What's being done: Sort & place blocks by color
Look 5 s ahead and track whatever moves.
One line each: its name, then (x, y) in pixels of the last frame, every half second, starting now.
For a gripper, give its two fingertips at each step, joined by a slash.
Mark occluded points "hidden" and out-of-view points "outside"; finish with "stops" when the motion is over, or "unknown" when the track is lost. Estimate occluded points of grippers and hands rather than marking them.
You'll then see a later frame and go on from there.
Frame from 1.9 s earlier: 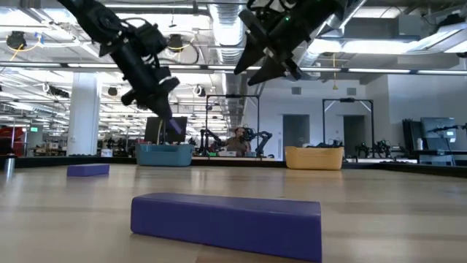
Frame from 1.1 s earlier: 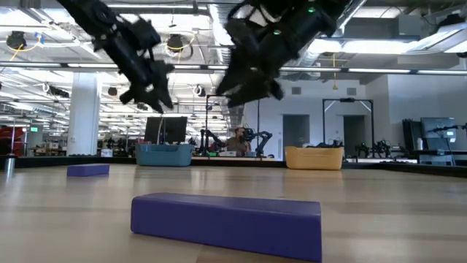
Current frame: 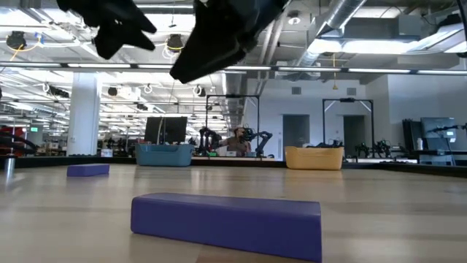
purple block: (227, 224) (227, 224) (227, 224) (224, 210) (216, 174) (208, 138) (210, 97) (213, 94) (209, 76) (212, 77) (177, 114)
robot's left gripper: (154, 53)/(155, 39) (167, 20)/outside outside outside (135, 1)/outside (160, 64)/(152, 44) (194, 100)/(184, 94) (204, 89)/(199, 87) (208, 84)/(204, 84) (205, 87)/(204, 87) (165, 115)/(167, 116)
robot's right gripper: (173, 67)/(182, 75) (219, 53)/(222, 72) outside/(257, 32) (229, 139)/(248, 155) (261, 212)/(270, 204) (237, 147)/(244, 149) (215, 89)/(220, 91) (215, 84)/(220, 85) (211, 66)/(214, 67) (214, 69)/(218, 71) (218, 75)/(227, 80)

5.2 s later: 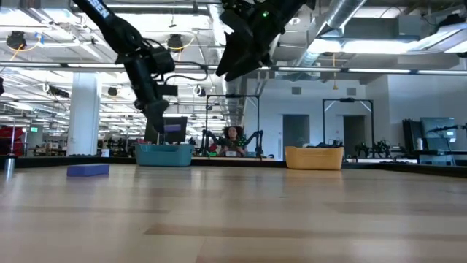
purple block: (88, 170) (88, 170) (88, 170) (88, 170) (87, 170) (109, 154) (140, 136) hidden hidden hidden hidden
robot's left gripper: (162, 128)/(163, 129) (152, 135)/(158, 137) (128, 137)/(139, 136) (112, 143)/(127, 142) (81, 165)/(98, 169) (101, 162)/(105, 163) (131, 141)/(133, 142) (158, 122)/(160, 123) (163, 122)/(167, 124) (202, 46)/(202, 43) (173, 43)/(173, 43)
robot's right gripper: (217, 73)/(226, 79) (216, 67)/(228, 77) (215, 67)/(228, 77) (247, 57)/(256, 68) (251, 57)/(259, 68) (258, 50)/(264, 63) (245, 42)/(255, 57) (265, 61)/(276, 70) (273, 45)/(284, 54) (297, 14)/(301, 27) (325, 34)/(324, 35)

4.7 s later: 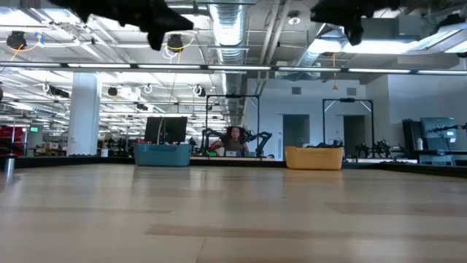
robot's left gripper: (196, 27)/(196, 27) (163, 53)/(163, 53) (150, 51)/(150, 51) (141, 46)/(141, 46) (133, 76)/(133, 76) (114, 59)/(114, 59) (124, 63)/(124, 63) (121, 66)/(121, 66) stops
robot's right gripper: (308, 7)/(308, 17) (334, 21)/(333, 21) (362, 24)/(362, 24) (378, 35)/(378, 35) (375, 65)/(375, 66) (374, 75)/(373, 75) stops

